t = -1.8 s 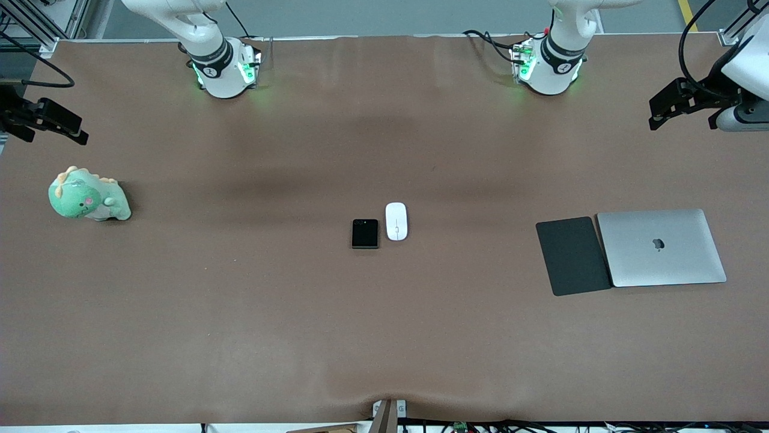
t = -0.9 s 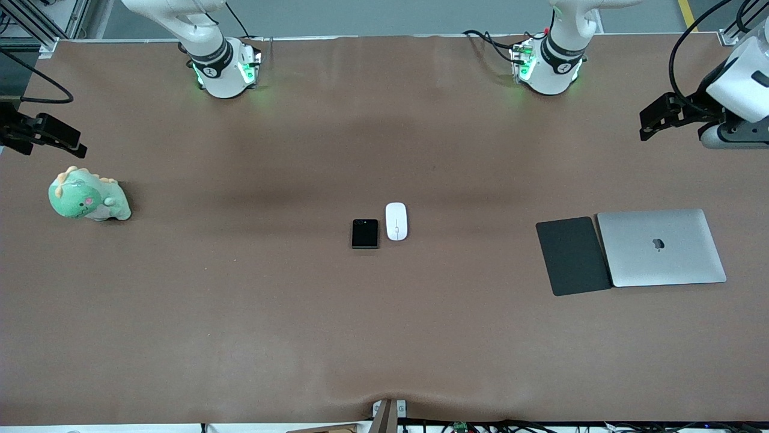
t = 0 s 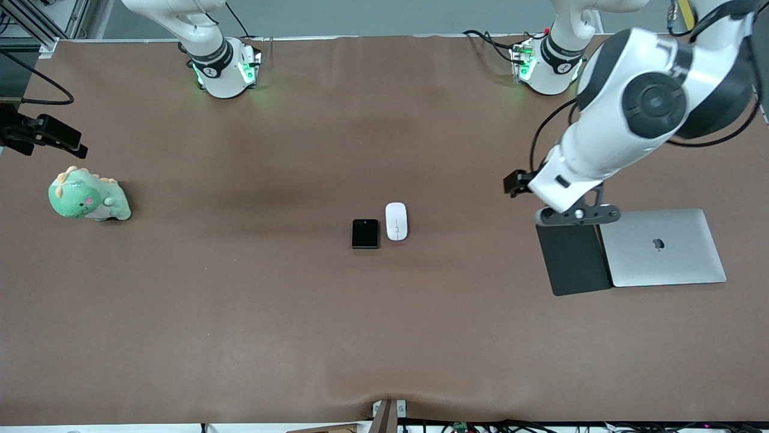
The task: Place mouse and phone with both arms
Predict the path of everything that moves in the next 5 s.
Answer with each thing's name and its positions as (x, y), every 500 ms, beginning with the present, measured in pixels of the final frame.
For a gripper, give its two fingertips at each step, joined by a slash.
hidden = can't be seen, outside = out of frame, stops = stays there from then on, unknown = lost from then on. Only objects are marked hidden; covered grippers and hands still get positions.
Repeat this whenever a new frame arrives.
robot's left gripper: (514, 193)/(558, 191) (448, 206)/(487, 203) (415, 212)/(451, 212) (396, 215)/(430, 215) (383, 216)/(415, 216) (380, 221)/(411, 220) (383, 226)/(414, 225) (384, 226)/(414, 224) (386, 224)/(410, 224) (387, 227)/(407, 227) (404, 249)/(425, 248)
robot's right gripper: (35, 151)/(85, 154) (38, 154)/(87, 157) (54, 167)/(102, 169) (91, 189)/(136, 192) (123, 199)/(166, 208) (160, 218)/(200, 230) (218, 219)/(257, 224) (229, 222)/(269, 216) (234, 224)/(274, 218) (239, 224)/(279, 217) (274, 232)/(312, 222)

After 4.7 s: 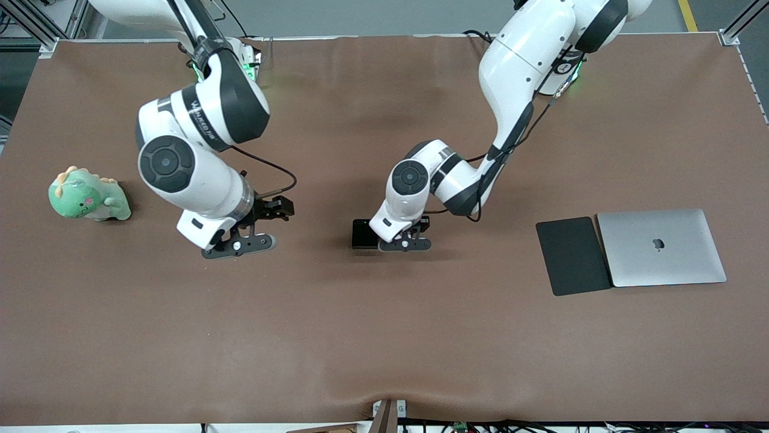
white computer mouse: hidden hidden hidden (564, 257) (574, 259) stops
small black phone: (365, 233) (365, 233) (365, 233) (365, 233) (365, 233) (365, 233) (365, 233) (359, 234) (320, 236) (280, 239) (238, 239)
robot's left gripper: (389, 234)/(409, 233) (428, 257)/(450, 257) (513, 266)/(536, 268) (556, 263)/(577, 262) (565, 264)/(585, 262) (570, 266)/(590, 263) (568, 266)/(587, 264) (566, 267)/(585, 265) (566, 267)/(585, 265) (566, 267)/(586, 265) (565, 271)/(596, 269)
robot's right gripper: (246, 224)/(285, 216) (288, 232)/(324, 222) (331, 223)/(364, 221) (336, 236)/(368, 235) (345, 238)/(376, 238) (349, 241)/(380, 240) (349, 241)/(379, 241) (349, 242)/(380, 243) (350, 245)/(375, 246) (305, 260)/(331, 263) (216, 248)/(244, 249)

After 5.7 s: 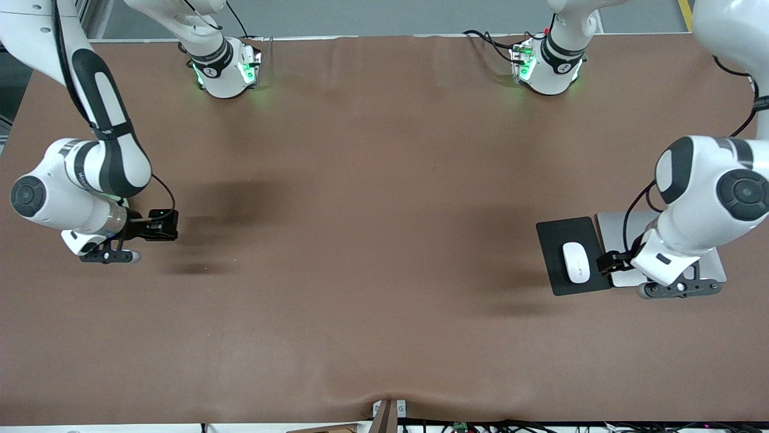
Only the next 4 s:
small black phone: (162, 225) (146, 228) stops
robot's left gripper: (605, 273)/(646, 270) (637, 229)/(685, 223) (646, 179)/(698, 172) (632, 155)/(683, 150) (642, 145)/(693, 140) (634, 139)/(686, 135) (634, 134)/(686, 130) stops
robot's right gripper: (148, 235)/(174, 235) (132, 237)/(156, 236) (132, 238)/(155, 237) (123, 250)/(154, 247) (141, 243)/(175, 242) (122, 202)/(160, 203) (93, 166)/(136, 166) (70, 154)/(115, 155) (65, 146)/(111, 148)

